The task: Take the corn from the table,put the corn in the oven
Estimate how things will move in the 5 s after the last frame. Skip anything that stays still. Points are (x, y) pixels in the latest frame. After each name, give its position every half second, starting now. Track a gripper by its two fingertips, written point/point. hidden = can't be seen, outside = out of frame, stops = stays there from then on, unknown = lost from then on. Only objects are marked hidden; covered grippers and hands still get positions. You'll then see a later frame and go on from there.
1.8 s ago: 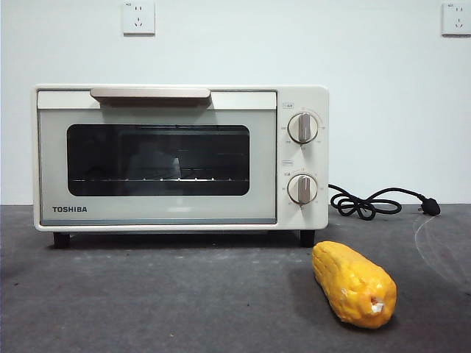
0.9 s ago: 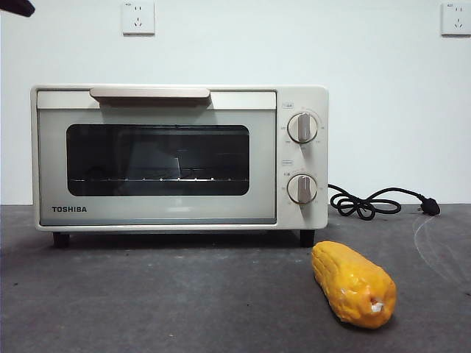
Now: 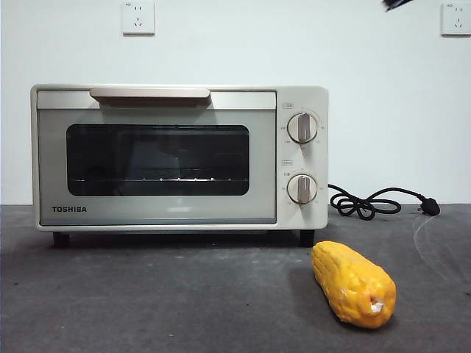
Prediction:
yellow corn cob: (354, 285) (354, 285) (354, 285) (354, 285) (338, 220) hidden hidden hidden hidden hidden hidden
oven door with glass window: (157, 157) (157, 157) (157, 157) (157, 157) (157, 157) (157, 157) (157, 157) (154, 156) (148, 161) (144, 205) (144, 243)
left gripper: outside outside outside outside outside (126, 41)/(130, 37) (142, 72)/(146, 68) (152, 93)/(156, 89) (150, 84)/(156, 80) outside outside
right gripper: (383, 2)/(387, 10) (323, 85)/(392, 114) (295, 200)/(387, 214) (288, 277)/(384, 267) (290, 229)/(351, 215) outside outside outside outside outside outside

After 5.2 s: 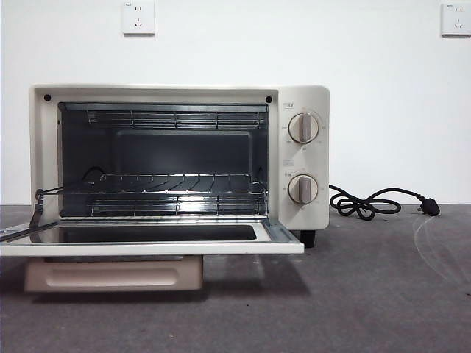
yellow corn cob: hidden hidden (80, 95) (135, 145) (163, 152) (154, 155) (148, 166) (131, 171) stops
left gripper: outside outside (51, 104)/(82, 94) (116, 153)/(134, 145) (143, 158)/(156, 149) (136, 165)/(151, 155) (125, 173)/(147, 159) (74, 152)/(102, 130) (110, 15)/(120, 10) outside outside

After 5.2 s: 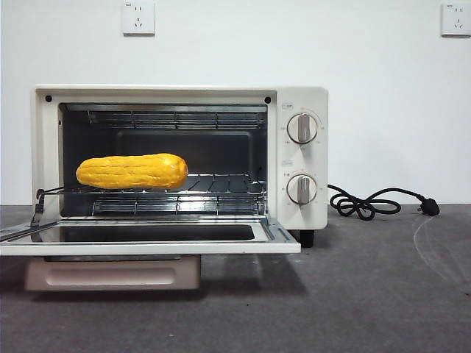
yellow corn cob: (132, 171) (132, 171) (132, 171) (132, 171) (132, 171) hidden (152, 162) stops
oven door with glass window: (143, 246) (143, 246) (143, 246) (143, 244) (146, 216) (153, 169) (157, 156) stops
left gripper: outside outside outside outside outside (16, 172)/(17, 170) (35, 122)/(36, 119) (45, 80)/(46, 77) outside outside outside
right gripper: outside (389, 44)/(392, 50) (387, 89)/(393, 94) (383, 87)/(389, 93) (383, 87)/(389, 93) (383, 87)/(389, 93) (383, 87)/(389, 93) (380, 82)/(386, 88) outside outside outside

